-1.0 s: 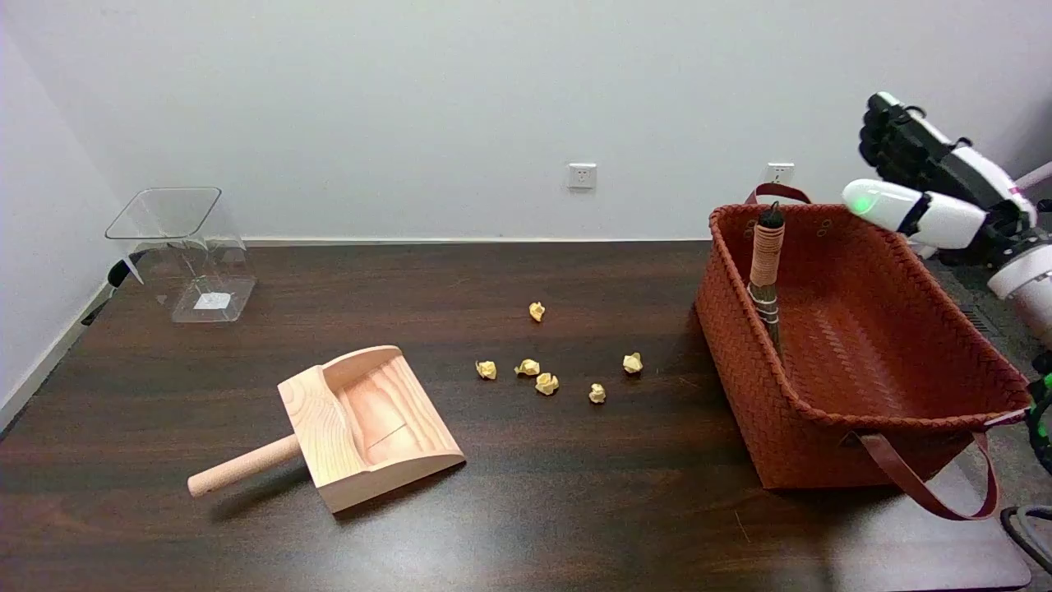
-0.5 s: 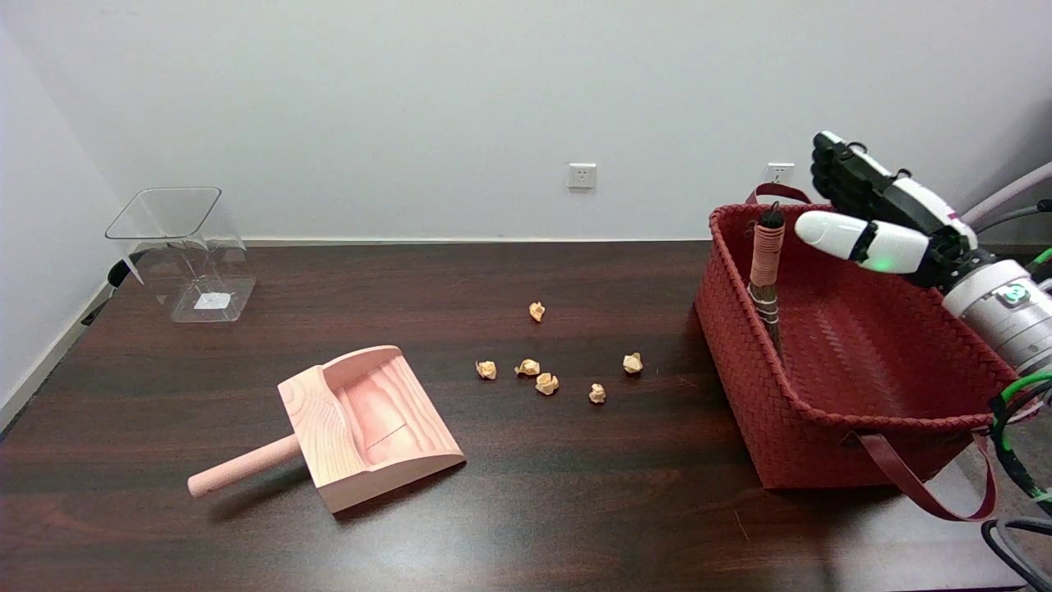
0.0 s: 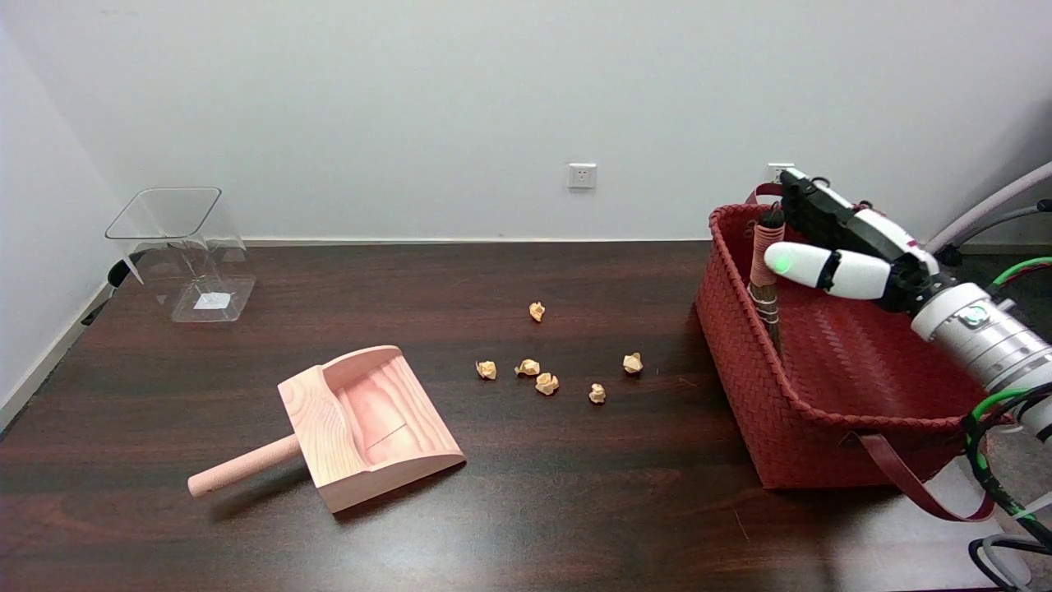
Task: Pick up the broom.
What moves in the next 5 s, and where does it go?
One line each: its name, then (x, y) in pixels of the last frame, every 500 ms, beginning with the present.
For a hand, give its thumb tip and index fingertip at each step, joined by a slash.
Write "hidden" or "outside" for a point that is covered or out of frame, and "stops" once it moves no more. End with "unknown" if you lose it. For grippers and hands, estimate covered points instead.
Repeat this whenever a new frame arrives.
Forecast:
small straw hand broom: (764, 319) (764, 319) (764, 319) (767, 320) (783, 325) (807, 328) (819, 312) (836, 282) (860, 236) (876, 184) (840, 138)
red woven basket: (855, 349) (855, 349) (855, 349) (857, 351) (868, 366) (895, 381) stops
white and black robot hand: (768, 255)/(782, 174) (738, 276)/(751, 199) (722, 278)/(735, 204) (715, 272)/(728, 210) (720, 261)/(738, 242) (725, 256)/(748, 249) (741, 232)/(765, 234) (765, 196)/(786, 205) (793, 148)/(814, 159) (811, 87)/(831, 103) (778, 29)/(801, 44)

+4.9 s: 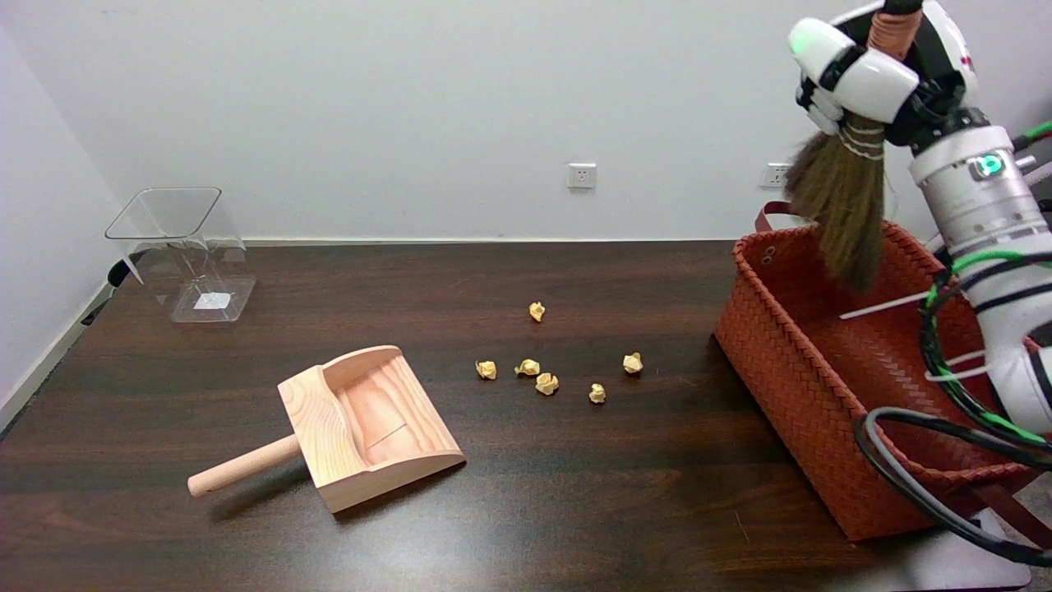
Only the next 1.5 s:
small straw hand broom: (855, 145) (782, 110) (728, 146) (674, 183)
red woven basket: (896, 381) (896, 381) (888, 369) (881, 357)
white and black robot hand: (792, 36)/(815, 53) (723, 0)/(745, 10) (654, 47)/(678, 56) (585, 95)/(612, 103)

